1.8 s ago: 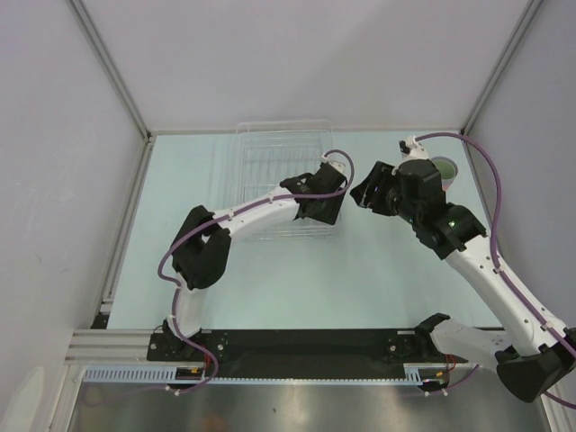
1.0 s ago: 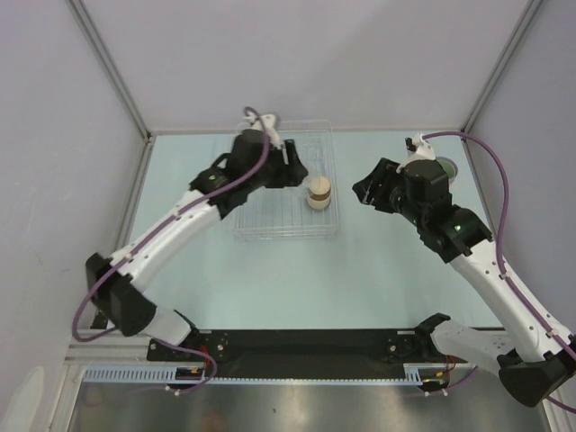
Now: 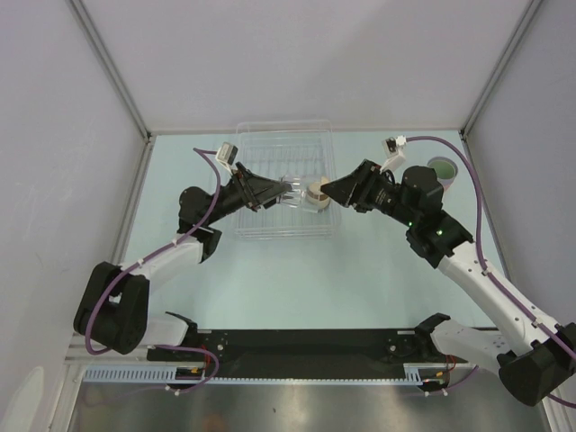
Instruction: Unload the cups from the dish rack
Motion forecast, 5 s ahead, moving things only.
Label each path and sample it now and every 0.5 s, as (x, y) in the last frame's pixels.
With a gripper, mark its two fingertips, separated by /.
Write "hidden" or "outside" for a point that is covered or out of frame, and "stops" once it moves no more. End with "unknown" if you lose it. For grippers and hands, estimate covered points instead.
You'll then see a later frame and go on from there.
clear plastic cup: (300, 193) (300, 193) (300, 193) (301, 193) (336, 174) (398, 181) (436, 208) (435, 217) (434, 222) stops
robot's left gripper: (293, 189)/(290, 185) (293, 190)/(291, 186) (294, 190)/(292, 185) (294, 188)/(291, 184) (283, 174)/(294, 164) (269, 208)/(288, 195) (263, 219)/(285, 207) (262, 221)/(284, 209) stops
robot's right gripper: (321, 187)/(331, 190) (325, 185)/(335, 187) (308, 189)/(316, 190) (306, 188)/(306, 188) (340, 171)/(340, 171) (403, 168)/(403, 168) (429, 210)/(429, 210) (427, 207)/(427, 208) (430, 212)/(430, 212) (426, 209)/(430, 212) (423, 191)/(432, 197)

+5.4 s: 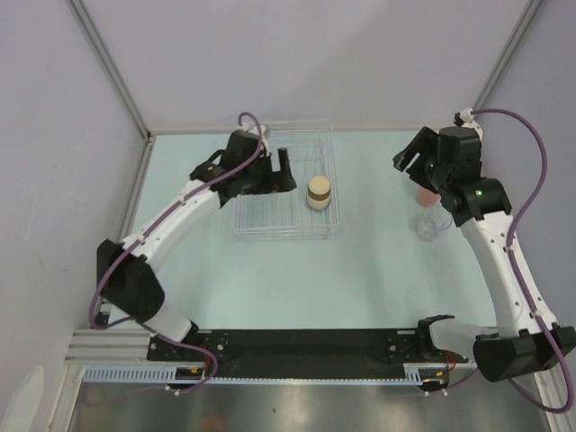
cream cup with brown band: (319, 193) (319, 193) (319, 193) (319, 193) (318, 193) (315, 190) (311, 154) (301, 196) stops
robot's left gripper: (266, 189)/(295, 186) (286, 190)/(315, 194) (307, 180)/(336, 186) (304, 181)/(333, 187) (307, 186)/(330, 191) (306, 186)/(327, 191) (295, 146)/(319, 146) (290, 192)/(299, 187) (298, 194)/(295, 191) stops
robot's right gripper: (396, 158)/(417, 171) (369, 184)/(390, 193) (361, 190)/(382, 197) (358, 192)/(379, 197) (357, 191)/(378, 197) (357, 195)/(378, 200) (359, 188)/(379, 194) (345, 178)/(360, 184) (336, 187)/(343, 192) (315, 193)/(321, 196) (305, 195)/(305, 195)

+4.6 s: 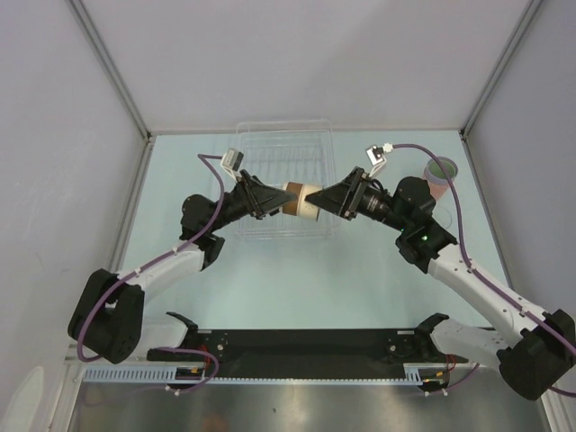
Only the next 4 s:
cream cup with brown band: (301, 200) (303, 198) (369, 175) (428, 198) (439, 213) (439, 214) stops
robot's left gripper: (299, 197)/(296, 194) (299, 196)/(297, 193) (276, 184)/(297, 174) (249, 214)/(276, 206) (251, 220)/(279, 213) (252, 224)/(280, 217) stops
robot's right gripper: (306, 197)/(311, 199) (306, 196)/(306, 196) (369, 172)/(369, 172) (430, 192)/(430, 192) (438, 201)/(439, 201) (436, 201)/(436, 201) (435, 203)/(435, 203) (430, 197)/(437, 202) (397, 163)/(418, 174)

